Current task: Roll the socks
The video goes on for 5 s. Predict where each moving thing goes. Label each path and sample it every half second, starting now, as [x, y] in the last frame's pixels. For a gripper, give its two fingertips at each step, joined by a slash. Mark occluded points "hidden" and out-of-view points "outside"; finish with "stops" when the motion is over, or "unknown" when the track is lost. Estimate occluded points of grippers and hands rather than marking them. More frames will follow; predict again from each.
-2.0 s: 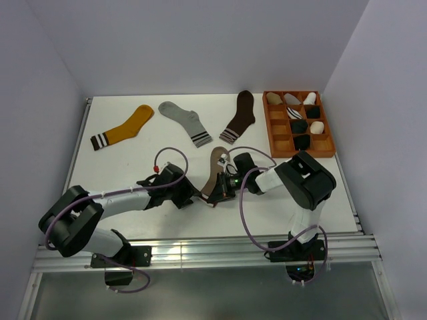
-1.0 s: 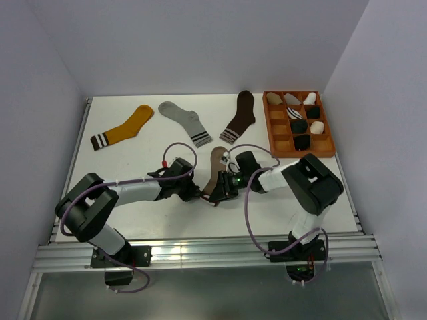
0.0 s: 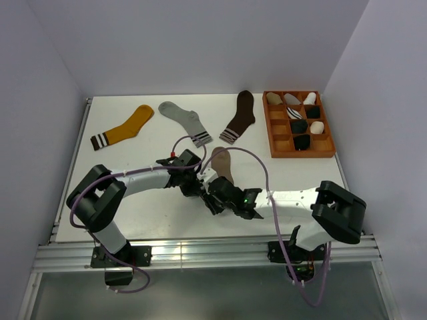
robot's left gripper: [201, 194]/[201, 194] [200, 192]/[200, 192] [190, 192]/[194, 190] [182, 189]/[190, 183] [193, 194]/[200, 189] [195, 197]/[201, 192] [197, 196]/[202, 192] [202, 193]/[203, 192] [198, 193]/[199, 193] stops
robot's right gripper: [206, 204]/[212, 199] [205, 203]/[210, 199] [203, 199]/[203, 199] [204, 200]/[204, 200] [208, 200]/[208, 200] [208, 199]/[208, 199] [208, 198]/[208, 198] [212, 194]/[215, 196] [205, 199]/[211, 195] [201, 204]/[206, 198] [202, 202]/[208, 197]

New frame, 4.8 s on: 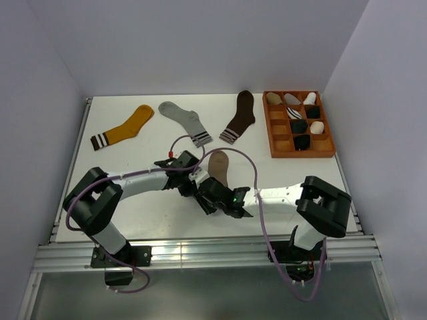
tan sock with striped cuff: [218, 177] [218, 177] [219, 178] [220, 178] [220, 179] [218, 180] [211, 181] [211, 182] [211, 183] stops
robot's left gripper: [198, 194]/[199, 193] [198, 193]/[199, 193] [192, 193]/[200, 189] [199, 182]/[206, 178] [210, 179]/[212, 178] [210, 176]/[210, 176] [199, 173]/[199, 173] [195, 178]/[202, 174] [179, 185]/[187, 178] [190, 200]/[198, 193] [192, 205]/[200, 197]
robot's right gripper: [201, 204]/[207, 199] [206, 198]/[206, 198] [208, 199]/[208, 199] [211, 200]/[211, 199] [212, 200]/[212, 200] [214, 203]/[214, 202] [210, 205]/[210, 205] stops

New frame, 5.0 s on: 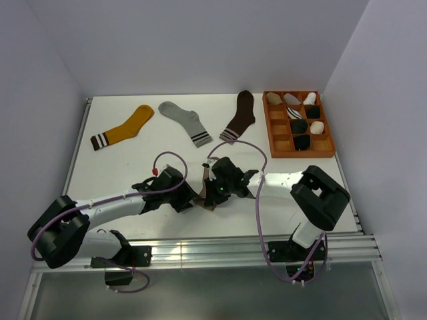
tan sock with striped cuff: [213, 185] [213, 185] [213, 185] [213, 186] [213, 186] [213, 186] [212, 187] [212, 185] [209, 174] [207, 167] [208, 166]
robot's left gripper: [192, 204]/[200, 197] [195, 204]/[203, 198] [202, 199]/[202, 199] [201, 200]/[201, 200] [200, 200]/[200, 200] [199, 201]/[199, 201] [199, 201]/[199, 201] [199, 201]/[199, 201] [196, 192]/[196, 192] [192, 179]/[192, 179] [192, 179]/[192, 179]
robot's right gripper: [206, 204]/[207, 204] [205, 206]/[205, 206] [206, 203]/[209, 203] [219, 164]/[222, 164] [220, 168]/[222, 167] [223, 160]/[224, 160] [208, 180]/[212, 179] [209, 194]/[212, 193] [206, 173]/[209, 172] [204, 161]/[207, 161] [195, 182]/[199, 181]

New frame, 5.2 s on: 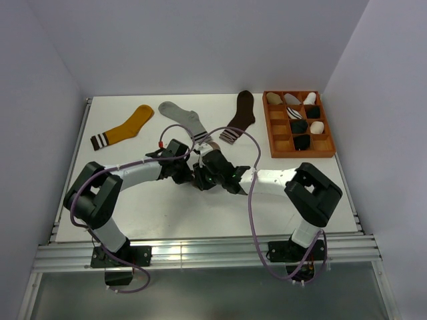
robot's left gripper: [192, 179]/[192, 179] [192, 179]/[192, 179] [193, 179]/[193, 179] [193, 179]/[193, 179] [193, 179]/[193, 179] [190, 178]/[192, 177] [184, 173]/[194, 164] [190, 181]/[199, 174] [193, 186]/[202, 179] [199, 181]/[203, 178] [200, 181]/[203, 179]
robot's right gripper: [195, 183]/[198, 181] [198, 184]/[201, 182] [196, 190]/[202, 186] [196, 185]/[202, 180] [194, 189]/[200, 183] [197, 183]/[197, 183] [204, 182]/[204, 182] [206, 185]/[206, 185] [207, 186]/[207, 186] [208, 186]/[208, 186] [211, 184]/[216, 182]

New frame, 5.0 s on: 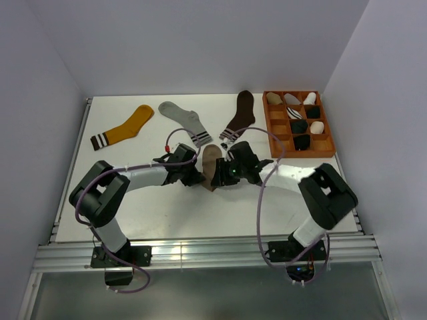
robot's left gripper: [200, 181]/[203, 179] [198, 183]/[200, 182] [198, 184]/[200, 182] [198, 184]/[200, 183] [196, 184]/[199, 183] [198, 186]/[200, 185] [198, 186]/[200, 185] [194, 186]/[199, 183] [186, 183]/[197, 176] [180, 184]/[192, 175] [189, 190]/[200, 182]
robot's right gripper: [211, 184]/[217, 183] [204, 190]/[210, 185] [201, 195]/[207, 189] [199, 191]/[205, 185] [199, 191]/[205, 186] [202, 196]/[208, 191] [203, 195]/[208, 191] [205, 192]/[205, 192] stops

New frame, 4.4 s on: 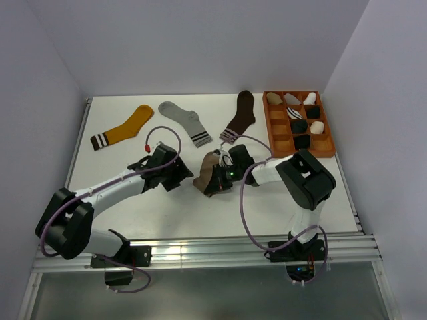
tan sock with striped cuff: [209, 174] [209, 174] [209, 174] [209, 174] [210, 174] [210, 176] [210, 176] [209, 176] [207, 177] [198, 181] [196, 184]
robot's left gripper: [180, 183]/[192, 174] [188, 189]/[199, 181] [193, 187]/[203, 179] [196, 183]/[203, 177] [200, 181]/[200, 180] [198, 182]/[198, 182] [199, 182]/[199, 182] [199, 182]/[199, 182] [194, 182]/[198, 180] [174, 183]/[184, 176] [182, 179]/[186, 176]
robot's right gripper: [206, 192]/[206, 192] [208, 192]/[208, 192] [208, 192]/[208, 192] [208, 192]/[208, 192] [208, 191]/[210, 192] [206, 180]/[211, 177] [203, 195]/[209, 189] [203, 194]/[210, 188] [204, 192]/[204, 192] [198, 197]/[199, 196] [196, 200]/[197, 199]

